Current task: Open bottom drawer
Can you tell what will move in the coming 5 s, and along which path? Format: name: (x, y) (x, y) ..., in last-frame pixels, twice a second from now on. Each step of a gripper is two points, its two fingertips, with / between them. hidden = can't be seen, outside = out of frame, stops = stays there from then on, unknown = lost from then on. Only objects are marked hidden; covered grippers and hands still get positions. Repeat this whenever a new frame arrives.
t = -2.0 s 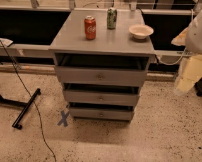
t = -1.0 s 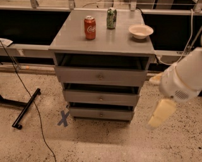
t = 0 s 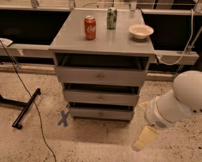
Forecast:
gripper with yellow fingers: (139, 105)/(134, 149) (132, 98)/(127, 134) (125, 92)/(120, 121) (120, 97)/(118, 122) (117, 105)/(119, 128) (117, 109)/(119, 131) (116, 113)/(118, 134) (116, 117)/(118, 138) (118, 120)/(118, 141) (119, 121)/(117, 142) (119, 118)/(116, 140)

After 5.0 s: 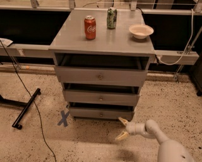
gripper with yellow fingers: (119, 118)/(116, 140) (115, 115)/(113, 138) (113, 114)/(111, 137) (113, 113)/(110, 136) (115, 111)/(111, 133) (113, 108)/(110, 130) (112, 106)/(110, 128) (112, 105)/(110, 126) (112, 105)/(110, 125) (112, 107)/(110, 122) (112, 107)/(110, 120)

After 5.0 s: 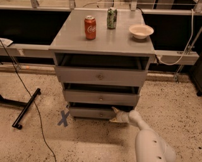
gripper with yellow fingers: (112, 107)/(110, 120) (112, 108)/(110, 119) (112, 109)/(110, 119) (112, 109)/(110, 119) (112, 109)/(110, 119) (112, 109)/(110, 119) (112, 109)/(110, 119) (112, 109)/(110, 119) (112, 109)/(110, 120) (113, 110)/(112, 122) (115, 111)/(113, 124)

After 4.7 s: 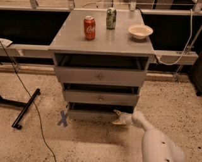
gripper with yellow fingers: (114, 110)/(112, 123) (116, 111)/(114, 125) (118, 112)/(115, 126) (120, 114)/(117, 129) (122, 115)/(119, 131) (122, 118)/(119, 130) (122, 120)/(120, 129) (121, 121)/(120, 127) (118, 119)/(117, 123) (115, 118)/(115, 119) (114, 116)/(114, 117)

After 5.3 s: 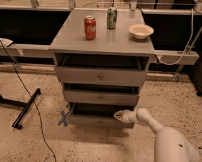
gray wooden drawer with knob: (101, 115) (101, 115) (101, 115) (101, 115) (101, 115) (101, 116) (100, 117) (100, 118) (100, 121) (100, 123) (100, 123)
gripper with yellow fingers: (114, 115)/(114, 116) (113, 113)/(113, 115) (113, 112)/(113, 114) (113, 112)/(113, 114) (113, 113)/(113, 115) (114, 115)/(114, 116) (116, 116)/(116, 118) (118, 119)/(118, 120) (122, 125)/(122, 126) (120, 127)/(120, 128) (117, 127)/(117, 128)

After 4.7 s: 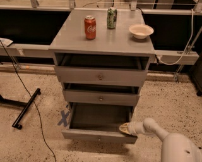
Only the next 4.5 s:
gray wooden drawer with knob: (100, 123) (100, 123) (100, 123) (100, 123) (100, 124) (100, 125) (100, 127) stops
gripper with yellow fingers: (119, 127)/(119, 129) (116, 126)/(116, 128) (113, 125)/(113, 127) (112, 126)/(112, 127) (112, 128)/(112, 130) (113, 131)/(113, 133) (113, 134)/(113, 136) (114, 136)/(114, 138) (114, 134)/(114, 136) (115, 131)/(115, 132)

